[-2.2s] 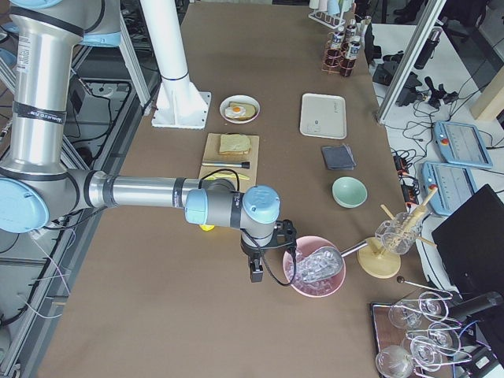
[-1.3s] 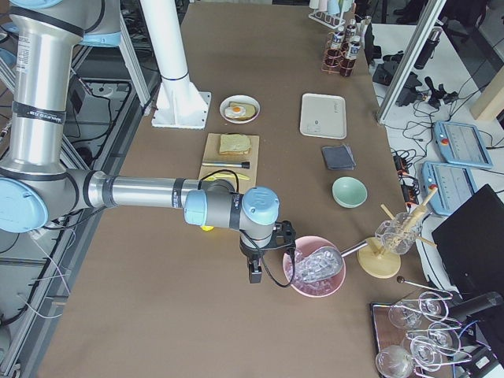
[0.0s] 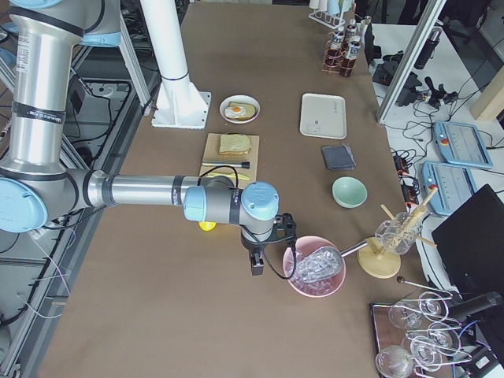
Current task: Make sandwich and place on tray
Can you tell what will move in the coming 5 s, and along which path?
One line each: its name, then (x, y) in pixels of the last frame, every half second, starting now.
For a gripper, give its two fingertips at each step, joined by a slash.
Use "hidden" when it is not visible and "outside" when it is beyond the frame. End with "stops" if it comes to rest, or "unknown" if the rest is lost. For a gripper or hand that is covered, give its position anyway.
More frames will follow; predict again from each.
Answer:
robot's left gripper: outside/(276, 1) outside outside (303, 2)/(296, 7) (297, 19)/(293, 24) (288, 43)/(285, 47) (286, 50)/(283, 54) stops
robot's right gripper: (251, 241)/(255, 269) (258, 227)/(264, 254) (269, 212)/(279, 237) (280, 190)/(288, 214) (274, 156)/(274, 177) (261, 142)/(259, 161) (238, 138)/(238, 155) (227, 143)/(227, 155) (225, 146)/(225, 156) (225, 147)/(225, 157) (224, 150)/(224, 153)

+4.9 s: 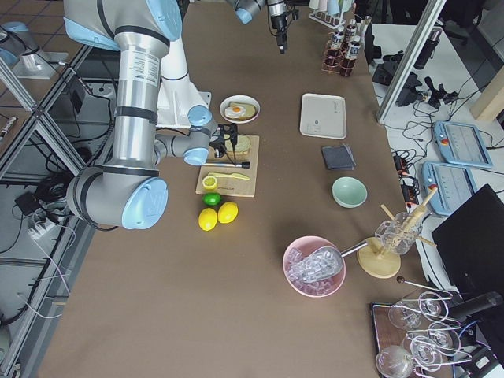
plain bread slice: (235, 144) (238, 134) (242, 125) (242, 117) (241, 110) (240, 105) stops
robot's right gripper: (224, 149)/(224, 154) (224, 146)/(224, 147) (229, 130)/(229, 131) (235, 112)/(235, 113) (231, 104)/(231, 105) (227, 106)/(227, 106) (228, 105)/(228, 105) (230, 105)/(230, 106) (230, 106)/(230, 107) (230, 106)/(230, 107) (234, 103)/(233, 110)

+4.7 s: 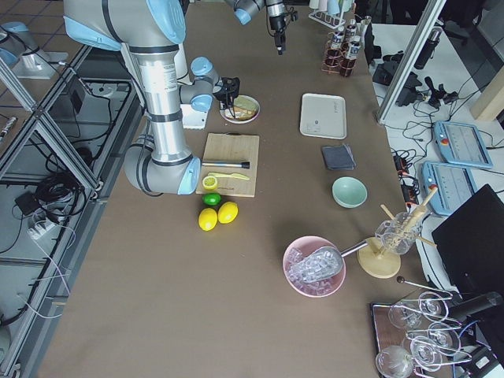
plain bread slice: (241, 106) (241, 106) hidden hidden (241, 106) (241, 106) (241, 106) (241, 106) (242, 108) (251, 104) (275, 102)
round white plate: (239, 109) (239, 109) (239, 109) (239, 109) (239, 109) (239, 109) (239, 109) (239, 110) (239, 111) (249, 108) (272, 106)
bread slice with fried egg: (240, 111) (240, 111) (240, 111) (240, 111) (240, 111) (240, 111) (240, 111) (240, 112) (240, 113) (250, 110) (273, 108)
robot's left gripper: (284, 51)/(281, 55) (283, 53)/(280, 57) (272, 63)/(270, 67) (254, 80)/(253, 85) (246, 87)/(245, 92) (246, 93)/(245, 96) (246, 96)/(245, 98) (244, 97)/(243, 99) (242, 99)/(242, 99) (249, 97)/(249, 97) (272, 90)/(272, 90)
robot's right gripper: (231, 106)/(231, 107) (242, 102)/(240, 114) (267, 116)/(266, 131) (281, 148)/(285, 164) (276, 180)/(282, 200) (271, 192)/(278, 213) (271, 197)/(277, 218) (271, 198)/(277, 219) (271, 199)/(277, 220) (266, 209)/(270, 232) (259, 222)/(261, 248)

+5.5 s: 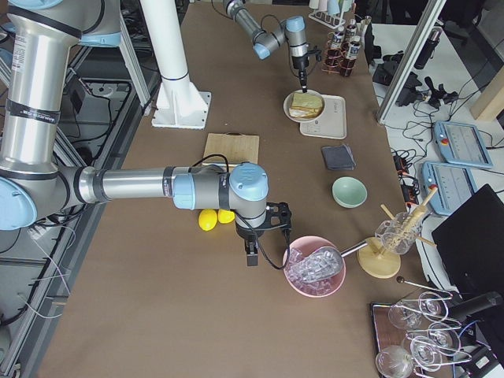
plain bread slice: (306, 102) (326, 107) stops
round white plate: (304, 106) (323, 111) stops
bread slice with fried egg: (305, 109) (324, 113) stops
robot's left gripper: (305, 92)/(305, 92) (325, 96)/(325, 96) (329, 93)/(328, 95) (324, 77)/(322, 84) (302, 50)/(299, 56) (290, 20)/(285, 26) outside/(284, 4) outside outside outside outside

